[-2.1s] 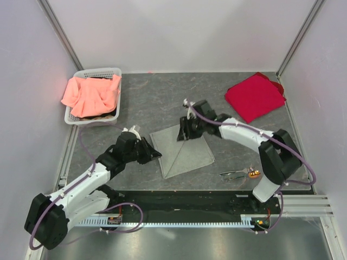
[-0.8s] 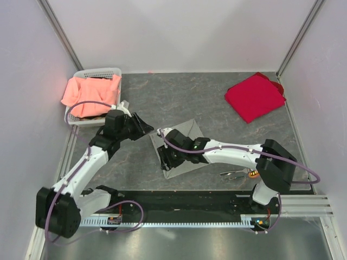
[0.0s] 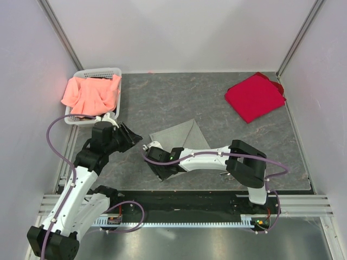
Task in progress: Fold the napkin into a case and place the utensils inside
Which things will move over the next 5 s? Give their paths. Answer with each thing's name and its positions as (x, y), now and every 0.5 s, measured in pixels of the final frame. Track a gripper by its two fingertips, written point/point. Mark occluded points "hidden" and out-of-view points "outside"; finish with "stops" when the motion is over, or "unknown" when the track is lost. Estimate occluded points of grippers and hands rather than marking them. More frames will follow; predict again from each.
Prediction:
grey cloth napkin: (182, 149) (182, 149) (182, 149) (182, 149) (182, 149) (167, 151) (131, 155) (137, 159) (154, 161) (142, 144) (128, 148)
robot's left gripper: (137, 141)/(141, 137) (136, 142)/(141, 138) (140, 147)/(145, 143) (150, 152)/(156, 146) (153, 149)/(158, 143) (150, 139)/(150, 139) (121, 130)/(121, 130) (149, 135)/(149, 135) (173, 135)/(173, 135) (141, 107)/(141, 107) (112, 114)/(112, 114)
robot's right gripper: (160, 177)/(168, 171) (165, 174)/(170, 170) (169, 171)/(169, 171) (170, 167)/(170, 167) (170, 166)/(170, 166) (166, 169)/(166, 169) (120, 177)/(120, 177) (155, 173)/(155, 173) (175, 172)/(175, 172) (143, 152)/(143, 152) (114, 162)/(114, 162)

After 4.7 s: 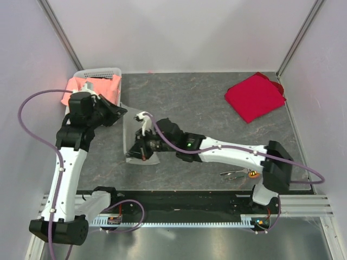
grey cloth napkin: (138, 138) (124, 153) (143, 159) (153, 157) (153, 156) (154, 156) (156, 156) (158, 156) (160, 157) (163, 157) (164, 157)
robot's left gripper: (126, 109)/(126, 109) (127, 122)/(127, 122) (162, 138)/(162, 138) (167, 125)/(179, 122) (168, 150)/(176, 150) (171, 161)/(177, 161) (176, 168)/(187, 170) (174, 171)/(186, 174) (178, 176)/(178, 176) (178, 180)/(181, 181) (176, 167)/(183, 168)
robot's right gripper: (127, 156)/(127, 156) (127, 167)/(127, 167) (161, 176)/(161, 176) (177, 181)/(185, 178) (181, 148)/(190, 147) (172, 140)/(179, 139) (181, 141)/(181, 141) (184, 141)/(184, 141) (184, 141)/(184, 141) (189, 142)/(194, 142) (191, 140)/(198, 141)

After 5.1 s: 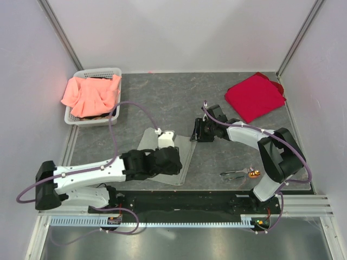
grey cloth napkin: (164, 157) (162, 156) (162, 155) (166, 152) (169, 150) stops
robot's left gripper: (175, 165)/(181, 166) (164, 150)/(170, 149) (164, 137)/(169, 135) (160, 130)/(162, 129) (155, 125)/(157, 124) (151, 135)/(154, 134) (166, 146)/(171, 145) (184, 165)/(192, 167) (187, 168)/(193, 170) (188, 169)/(192, 170) (190, 169)/(190, 169)
robot's right gripper: (191, 140)/(198, 140) (186, 138)/(193, 140) (190, 136)/(190, 136) (193, 134)/(194, 134) (194, 133)/(204, 131) (184, 156)/(186, 155) (194, 166)/(197, 165) (200, 169)/(201, 169) (198, 171)/(198, 171) (196, 172)/(197, 172) (195, 172)/(195, 172)

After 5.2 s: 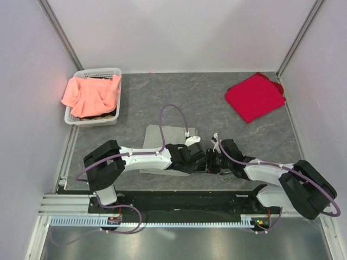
grey cloth napkin: (169, 151) (170, 152) (172, 153) (172, 154) (172, 155) (172, 157) (173, 155) (175, 155) (181, 155) stops
robot's left gripper: (190, 170)/(190, 170) (193, 171)/(193, 171) (194, 174)/(194, 174) (194, 176)/(196, 176) (195, 178)/(196, 178) (196, 174)/(204, 176) (172, 155)/(175, 155) (158, 165)/(161, 164) (154, 148)/(160, 146) (129, 139)/(135, 134) (123, 145)/(129, 140)
robot's right gripper: (195, 170)/(197, 171) (191, 173)/(191, 173) (200, 160)/(206, 162) (198, 136)/(207, 138) (199, 134)/(201, 135) (193, 129)/(193, 129) (190, 134)/(197, 134) (199, 164)/(200, 164) (201, 151)/(209, 150) (159, 177)/(169, 170) (155, 181)/(162, 176)

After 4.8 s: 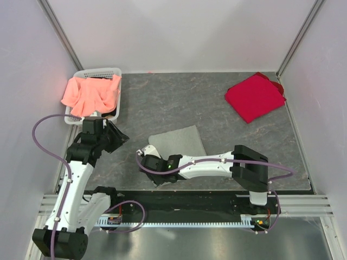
robot's left gripper: (122, 143)/(128, 138) (124, 145)/(129, 140) (128, 147)/(134, 142) (138, 149)/(143, 142) (140, 148)/(146, 140) (140, 148)/(146, 141) (140, 148)/(146, 141) (140, 149)/(146, 141) (139, 148)/(145, 140) (138, 148)/(145, 141) (138, 150)/(145, 142)
robot's right gripper: (155, 180)/(162, 175) (156, 182)/(163, 176) (158, 178)/(158, 178) (164, 168)/(164, 168) (161, 176)/(165, 174) (158, 182)/(166, 177) (160, 183)/(170, 176) (159, 183)/(169, 175) (153, 176)/(161, 170) (157, 180)/(165, 175) (157, 176)/(157, 176)

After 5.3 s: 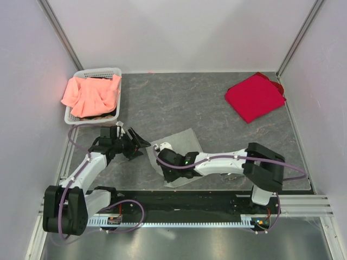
grey cloth napkin: (178, 157) (182, 154) (183, 155) (185, 156) (182, 155) (181, 157) (185, 157) (188, 155) (189, 153) stops
robot's left gripper: (142, 153)/(150, 144) (144, 152)/(152, 144) (148, 153)/(156, 145) (155, 145)/(155, 145) (151, 139)/(151, 139) (156, 142)/(156, 142) (170, 139)/(170, 139) (174, 140)/(174, 140) (174, 138)/(174, 138) stops
robot's right gripper: (166, 177)/(166, 177) (170, 170)/(170, 170) (173, 170)/(173, 170) (177, 169)/(177, 169) (175, 170)/(175, 170) (176, 178)/(176, 178) (186, 177)/(186, 177) (192, 176)/(192, 176) (192, 171)/(200, 171) (189, 174)/(201, 169) (189, 173)/(202, 167)

